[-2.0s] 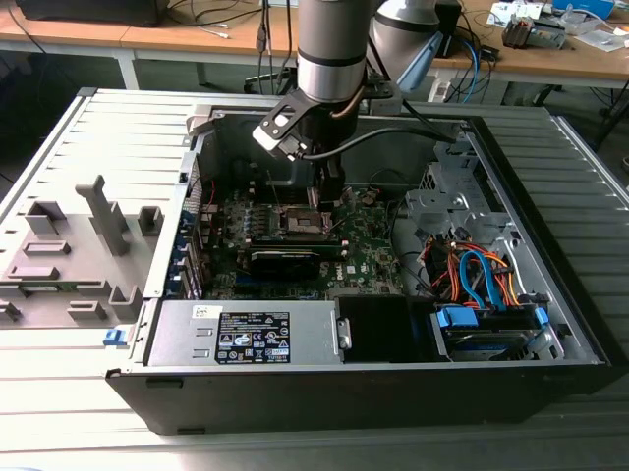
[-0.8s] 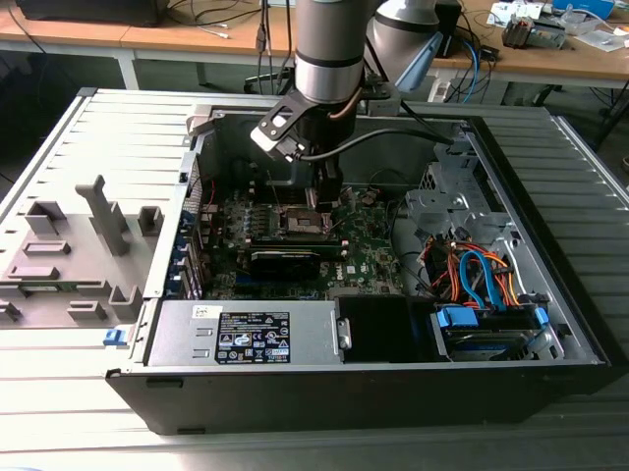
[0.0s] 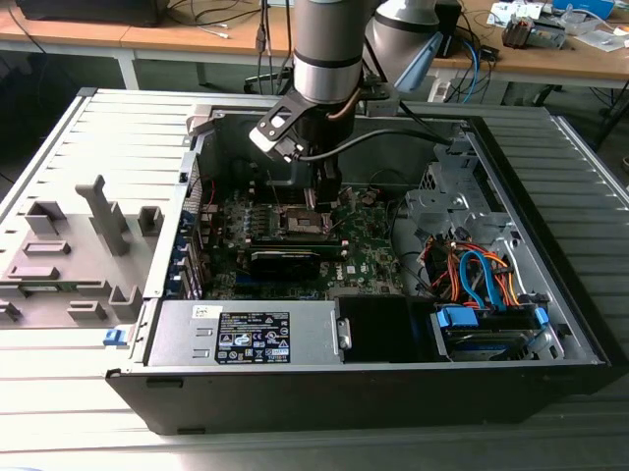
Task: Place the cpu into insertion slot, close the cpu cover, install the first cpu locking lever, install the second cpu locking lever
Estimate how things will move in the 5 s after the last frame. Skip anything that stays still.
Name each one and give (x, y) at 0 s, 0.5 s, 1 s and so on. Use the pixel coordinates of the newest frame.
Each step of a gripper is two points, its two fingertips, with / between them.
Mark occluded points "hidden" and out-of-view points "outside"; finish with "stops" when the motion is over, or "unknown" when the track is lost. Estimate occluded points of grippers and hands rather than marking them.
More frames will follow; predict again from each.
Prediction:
gripper: (322, 212)/(318, 191) (322, 212)/(317, 192) (321, 212)/(317, 192) (320, 213)/(316, 192) (318, 213)/(314, 193) (314, 214)/(310, 194) (311, 215)/(307, 196) stops

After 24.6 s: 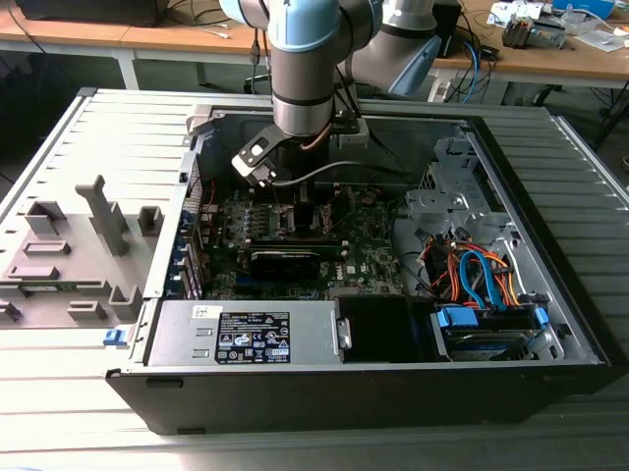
gripper: (303, 233)/(301, 213) (303, 234)/(301, 212) (303, 232)/(301, 210) (303, 229)/(301, 207) (303, 229)/(301, 207) (303, 222)/(302, 207) (302, 219)/(302, 214) (302, 218)/(302, 218) (301, 219)/(301, 219) (301, 220)/(301, 220) (302, 215)/(302, 214)

